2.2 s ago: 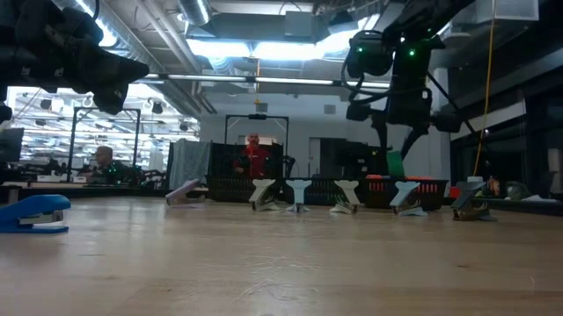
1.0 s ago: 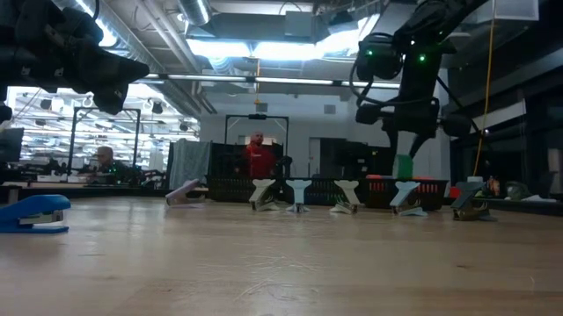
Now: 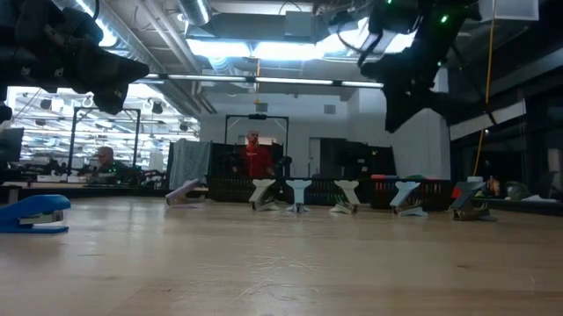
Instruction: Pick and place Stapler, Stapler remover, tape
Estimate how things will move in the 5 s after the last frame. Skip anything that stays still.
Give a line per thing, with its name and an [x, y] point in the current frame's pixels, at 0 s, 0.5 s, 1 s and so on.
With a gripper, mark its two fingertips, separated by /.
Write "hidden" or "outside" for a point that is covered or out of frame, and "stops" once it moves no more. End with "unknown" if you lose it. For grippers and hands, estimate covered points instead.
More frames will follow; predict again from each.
robot's right gripper: [390, 133]/[387, 131] [397, 118]/[395, 118] [429, 127]/[427, 128] [434, 115]/[433, 117] [432, 111]/[430, 114] [450, 101]/[446, 103] [463, 77]/[459, 79] [468, 62]/[463, 65] stops

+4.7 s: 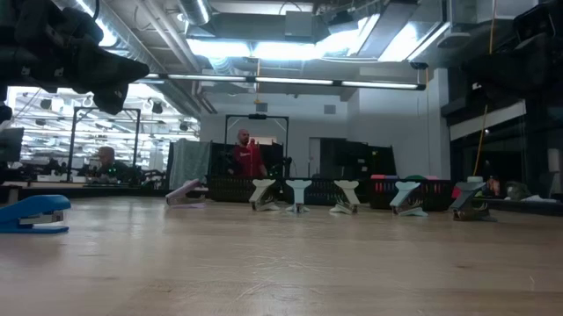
robot's left gripper: [147, 72]/[147, 71] [147, 71]/[147, 71] [148, 69]/[147, 68] [137, 61]/[135, 58] [140, 74]/[127, 60] [119, 90]/[98, 74] [12, 93]/outside outside outside outside outside

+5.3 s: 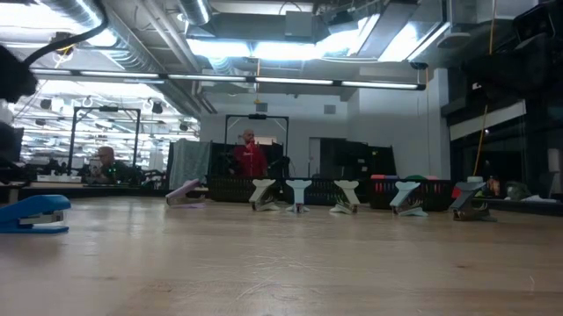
yellow stapler: hidden [23, 134] [166, 124] [245, 122] [301, 127] [311, 143] [305, 162] hidden hidden hidden hidden
robot's left gripper: outside [37, 143]/[24, 135] [180, 129]/[175, 127] [269, 124]/[269, 125] [305, 128]/[308, 129] [312, 146]/[315, 147] [306, 163]/[310, 164] [307, 159]/[313, 161] [299, 92]/[304, 91] [228, 89]/[225, 83] [164, 85]/[154, 72]

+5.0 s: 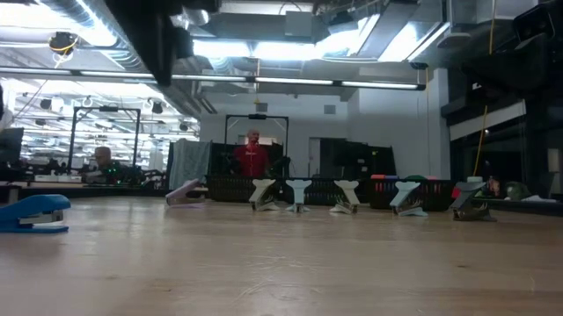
green stapler: hidden hidden hidden hidden hidden hidden [80, 157] [149, 149] [246, 124] [307, 94] [326, 85]
robot's left gripper: [164, 85]/[154, 72] [114, 77]/[88, 61] [20, 138]/outside [13, 167]/outside outside outside [13, 183]/outside [161, 148]/[156, 147] [248, 132]/[246, 131] [312, 89]/[313, 88] [322, 81]/[324, 81]

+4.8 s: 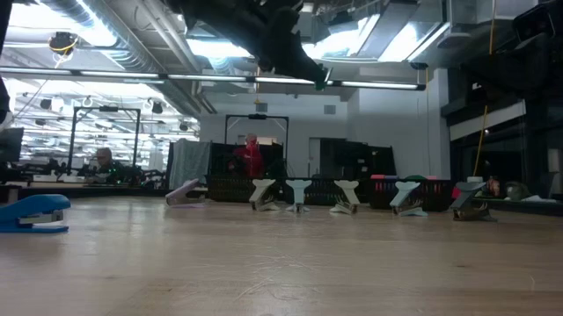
green stapler: [322, 78] [333, 96] [336, 109] [327, 133] [313, 155] [308, 164] hidden hidden hidden hidden hidden
robot's left gripper: [320, 79]/[322, 78] [330, 97]/[333, 96] [336, 106]/[339, 106] [327, 127]/[331, 127] [308, 158]/[312, 158] [307, 158]/[314, 158] [307, 124]/[314, 122] [304, 87]/[308, 83] [247, 102]/[245, 94] [150, 90]/[131, 71] [87, 156]/[57, 149]

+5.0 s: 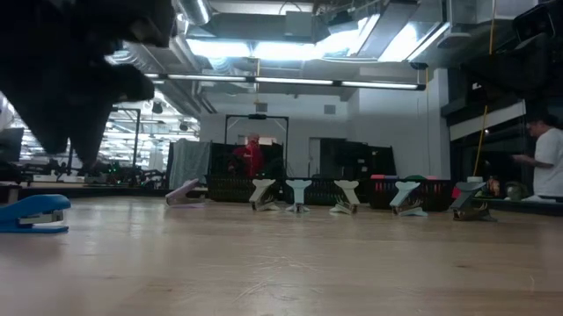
blue stapler: [31, 215] [31, 215] [34, 215] [118, 191] [226, 154] [300, 106] [318, 101] [321, 118] [319, 151] hidden hidden
robot's left gripper: [87, 156]/[57, 149] [58, 208]/[20, 208] [37, 221]/[18, 222] [120, 199]/[110, 197] [231, 161]/[227, 159] [307, 108]/[309, 108] [322, 91]/[326, 92] [324, 127]/[329, 127] [318, 153]/[323, 153] [318, 152]/[326, 151] [347, 118]/[357, 116]

